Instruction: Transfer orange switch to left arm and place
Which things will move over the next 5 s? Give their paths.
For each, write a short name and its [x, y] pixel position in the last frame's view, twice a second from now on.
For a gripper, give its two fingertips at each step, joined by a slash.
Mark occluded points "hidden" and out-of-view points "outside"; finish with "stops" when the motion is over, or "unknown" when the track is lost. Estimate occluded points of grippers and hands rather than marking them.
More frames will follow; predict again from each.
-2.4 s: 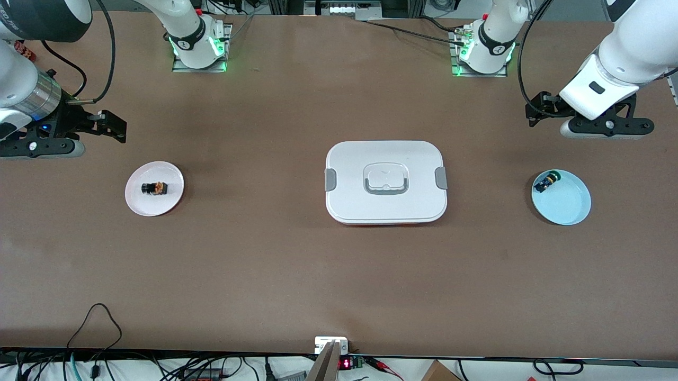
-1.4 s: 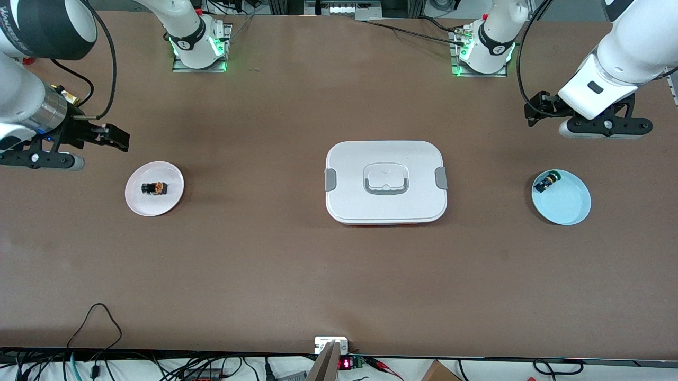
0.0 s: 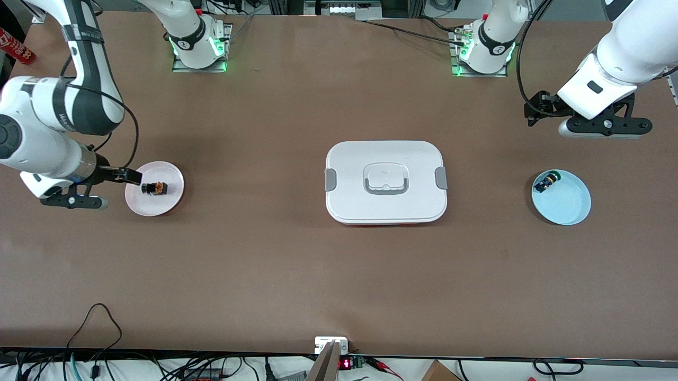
orange and black switch: [155, 188] [155, 188] [155, 188] [155, 188] [155, 188] [155, 188] [155, 188] [155, 188] [155, 188] [149, 181] [144, 174]
robot's right gripper: [104, 179]/[137, 181] [125, 191]/[156, 192] [131, 198]/[160, 199] [135, 196]/[163, 196] [137, 190]/[165, 190] [138, 186]/[166, 186] [137, 186]/[165, 186] [139, 186]/[166, 186] [143, 187]/[164, 187] [142, 190]/[164, 188] [126, 182]/[151, 178]

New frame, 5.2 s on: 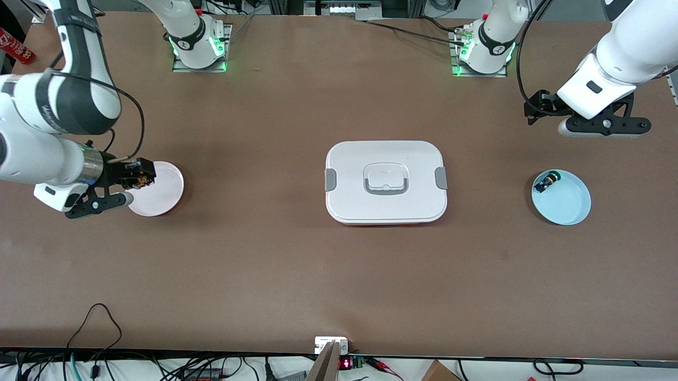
orange and black switch: [142, 171] [156, 167] [170, 162] [184, 158] [231, 140] [280, 121] [313, 123] [324, 127] [334, 128] [338, 127] [341, 127]
robot's left gripper: [530, 121]/[573, 123] [531, 120]/[574, 121] [516, 108]/[557, 111] [485, 91]/[514, 100] [429, 75]/[444, 91] [358, 74]/[369, 91] [328, 88]/[335, 98] [333, 106]/[338, 115] [327, 109]/[333, 121] [325, 116]/[329, 122] [326, 116]/[329, 123]
robot's right gripper: [127, 180]/[151, 174] [124, 179]/[150, 163] [151, 183]/[169, 156] [181, 178]/[192, 145] [241, 149]/[244, 113] [288, 138]/[285, 100] [323, 143]/[319, 106] [334, 144]/[331, 107] [343, 142]/[340, 106] [349, 141]/[347, 105] [349, 142]/[347, 106]

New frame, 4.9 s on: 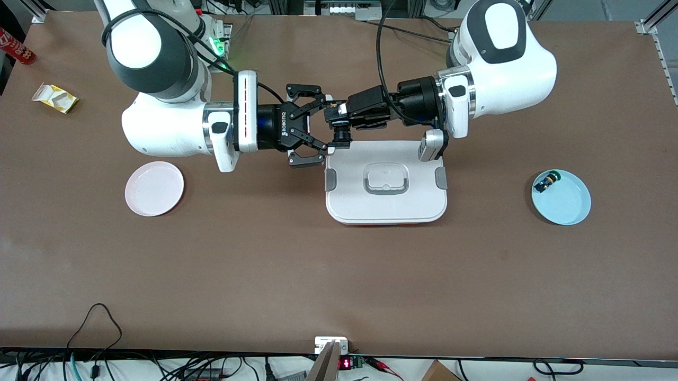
orange and black switch: [341, 127] [342, 125] [355, 129] [374, 135] [394, 141] hidden hidden hidden hidden hidden hidden
robot's left gripper: [326, 116]/[329, 123] [326, 116]/[330, 123] [327, 116]/[332, 125] [340, 122]/[349, 133] [384, 130]/[395, 141] [430, 148]/[439, 161] [506, 178]/[510, 191] [571, 202]/[573, 215] [561, 201]/[563, 213] [568, 204]/[571, 216] [563, 206]/[566, 217]
robot's right gripper: [349, 142]/[347, 106] [346, 147]/[343, 99] [326, 155]/[326, 105] [286, 165]/[288, 116] [266, 166]/[263, 121] [246, 170]/[245, 132] [229, 162]/[241, 142] [187, 150]/[215, 141] [118, 147]/[156, 145] [48, 153]/[91, 158] [44, 152]/[86, 157]

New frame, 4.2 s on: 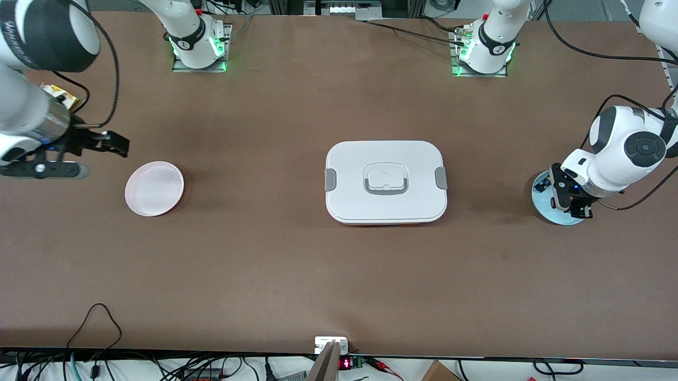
robot's left gripper: [564, 200]/[566, 211] [565, 204]/[568, 216] [562, 206]/[565, 217] [567, 199]/[576, 224] [574, 191]/[583, 220] [569, 169]/[585, 199] [552, 152]/[579, 178] [539, 145]/[574, 165] [538, 165]/[577, 175] [542, 170]/[583, 166] [544, 161]/[584, 157]
robot's right gripper: [84, 152]/[125, 153] [33, 146]/[76, 152] [48, 151]/[89, 156] [26, 137]/[71, 141] [34, 138]/[78, 141] [35, 138]/[79, 140] [42, 136]/[84, 137] stops

